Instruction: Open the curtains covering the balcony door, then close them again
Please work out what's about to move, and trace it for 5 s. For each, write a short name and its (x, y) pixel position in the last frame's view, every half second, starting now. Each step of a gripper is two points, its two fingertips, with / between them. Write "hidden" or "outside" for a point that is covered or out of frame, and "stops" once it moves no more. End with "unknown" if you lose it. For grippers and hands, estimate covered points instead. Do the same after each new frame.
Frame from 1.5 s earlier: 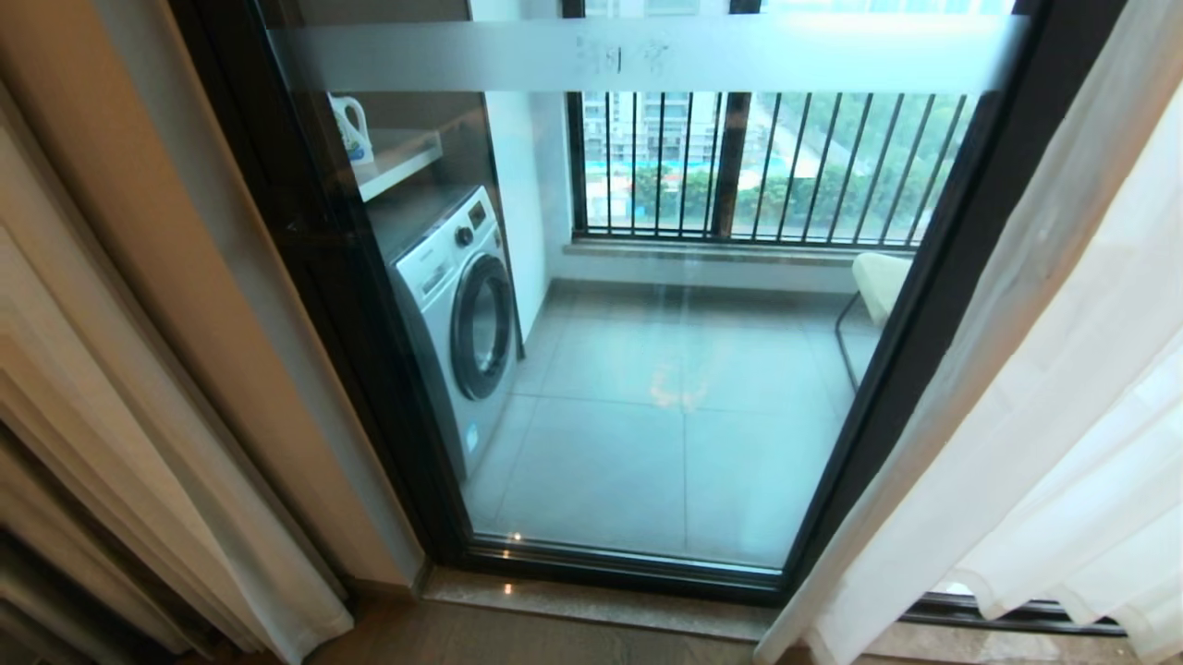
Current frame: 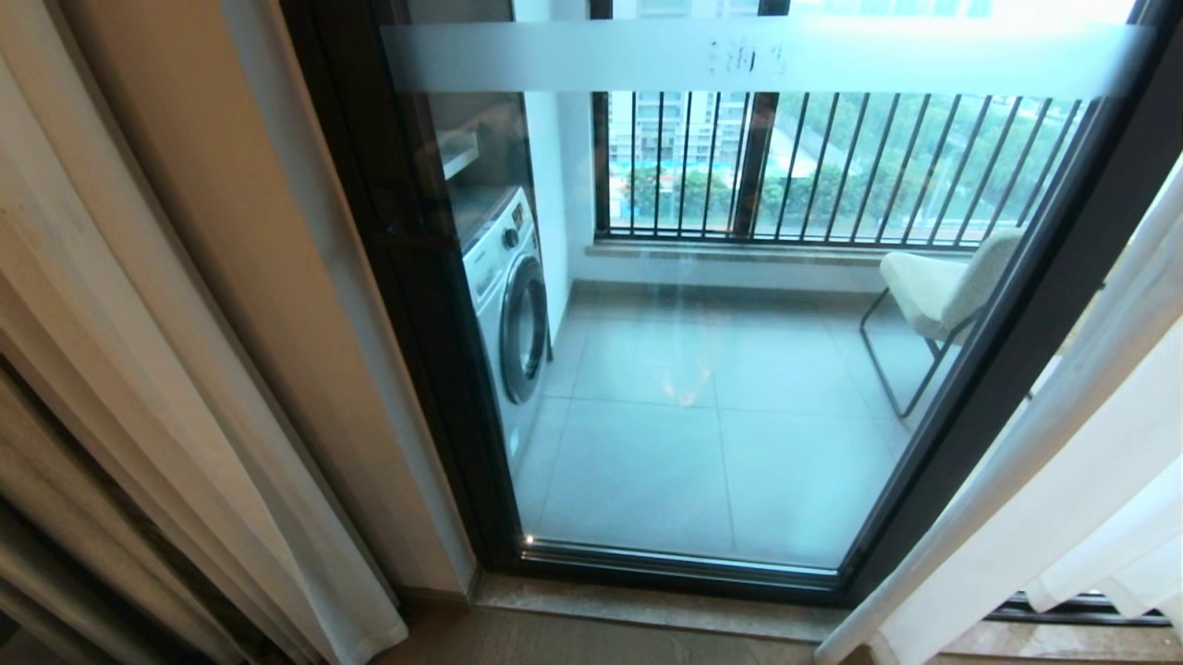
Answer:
robot's left gripper: outside outside outside outside outside outside outside/(31, 202) outside/(69, 185) outside/(71, 176) (1, 227)/(94, 190) (31, 221)/(89, 199)

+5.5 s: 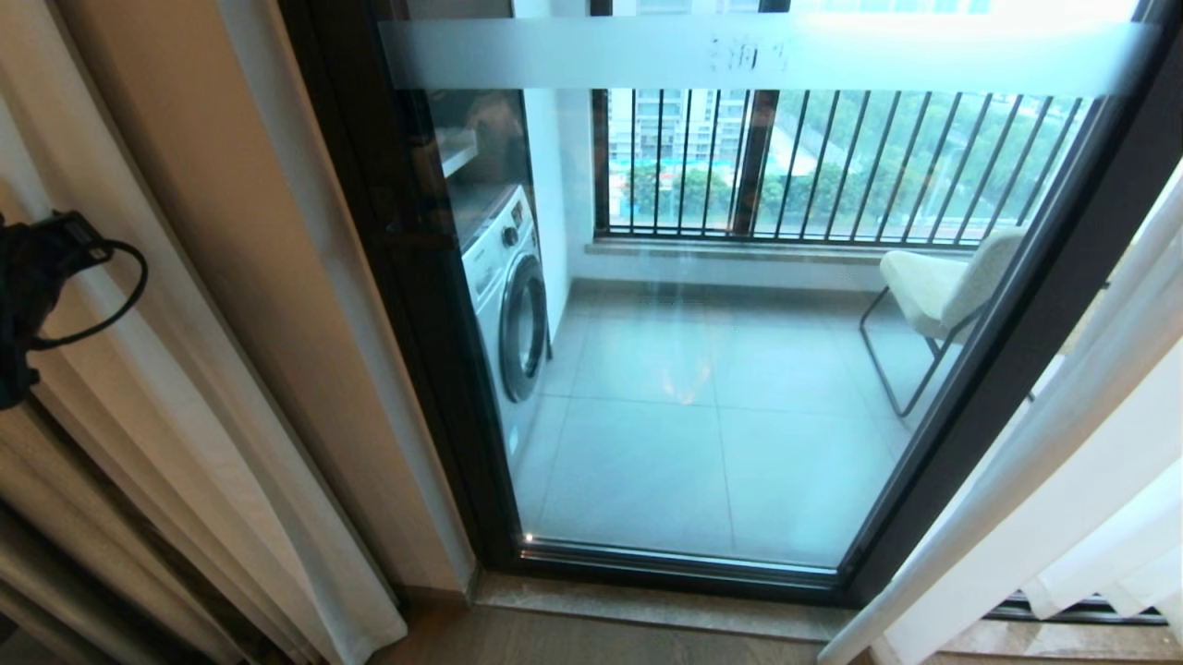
white sheer curtain: (157, 379) (159, 375) (165, 359) (178, 346) (187, 346) (196, 350) stops
robot's left gripper: (61, 211)/(63, 210) (85, 213)/(87, 212) (161, 196)/(164, 195) (217, 191)/(219, 190) (220, 219)/(222, 218) (231, 222)/(234, 222) (219, 215)/(222, 215) (226, 221)/(229, 221) (233, 226)/(236, 225) (237, 224)/(240, 223) (239, 210)/(242, 210)

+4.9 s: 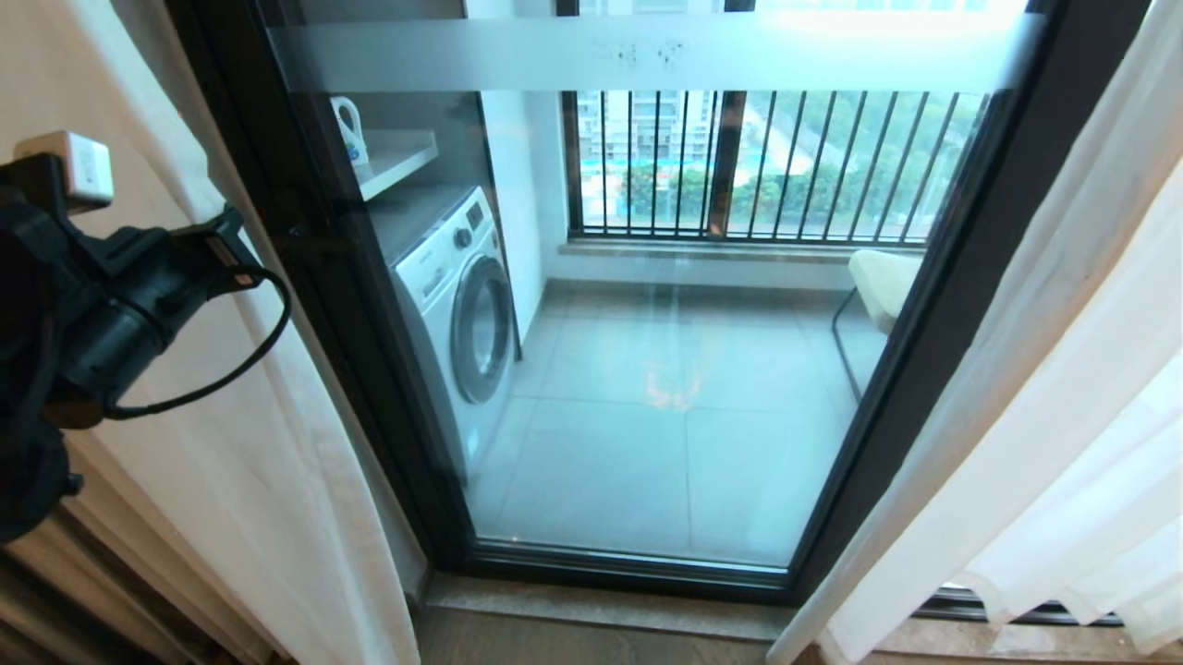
white sheer curtain: (192, 351) (201, 359) (202, 363) (195, 366) (189, 368) (185, 369) (185, 375) (180, 378) (179, 379) (189, 375) (206, 369)
robot's left gripper: (236, 209)/(239, 208) (247, 216)/(249, 215) (251, 215)/(254, 214) (251, 213)/(253, 212) (251, 211)/(253, 211) (251, 214)/(253, 213) (252, 216)/(254, 216) (252, 217)/(254, 216) (259, 214)/(262, 213) (262, 193)/(264, 193) (319, 172)/(322, 171)

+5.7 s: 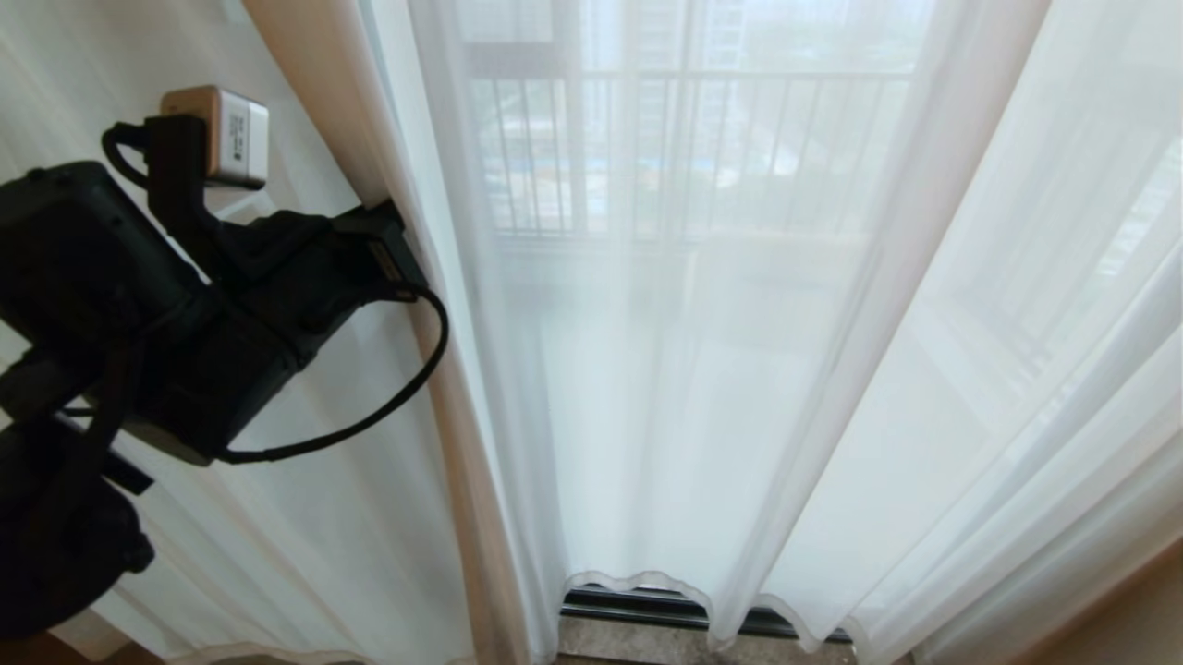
white sheer curtain: (227, 360) (223, 362) (200, 362) (182, 374) (166, 396) (154, 409) (182, 369) (249, 339) (331, 325) (395, 315) (384, 318)
robot's left gripper: (416, 189)/(419, 189) (378, 199)/(381, 199) (316, 161)/(319, 161) (226, 151)/(229, 150) (150, 86)/(152, 85) (83, 102)/(86, 101) (196, 46)/(199, 46) (480, 81)/(484, 81) (722, 119)/(726, 119) (849, 165)/(853, 165) (855, 183)/(859, 183)

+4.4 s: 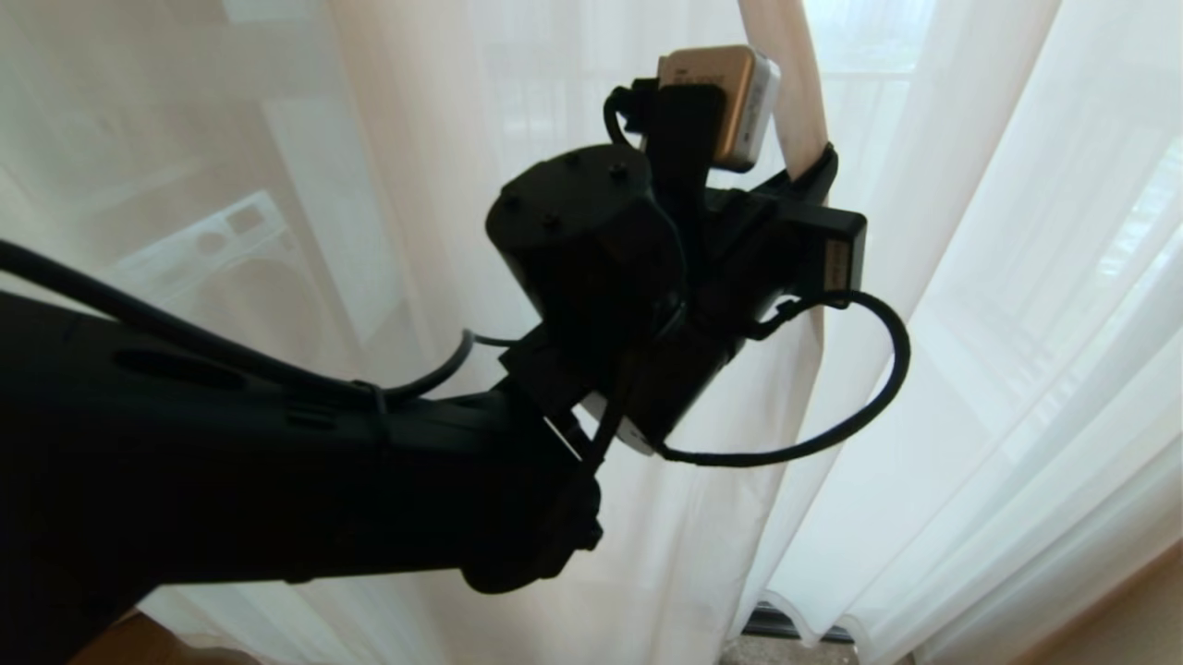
white sheer curtain: (397, 314) (386, 317) (375, 321) (365, 323) (359, 323) (352, 323) (310, 330) (220, 353) (143, 375) (149, 375) (156, 374)
robot's left gripper: (841, 158)/(845, 158) (859, 181)/(863, 181) (809, 155)/(813, 155) (727, 149)/(730, 149) (722, 138)/(725, 138) (697, 133)/(749, 131) (635, 157)/(743, 155) (505, 213)/(619, 221) (356, 264)/(466, 286) (292, 328)/(298, 330) (121, 351)/(125, 353)

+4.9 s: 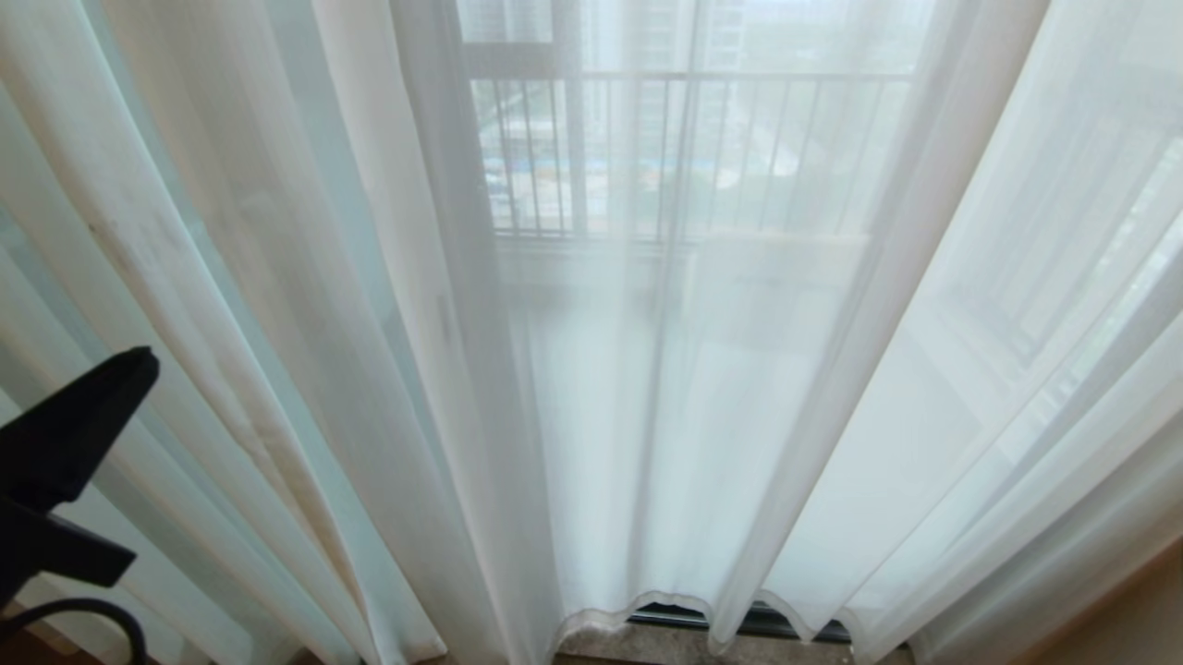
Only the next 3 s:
robot's left gripper: (153, 351)/(157, 353) outside outside outside outside outside outside

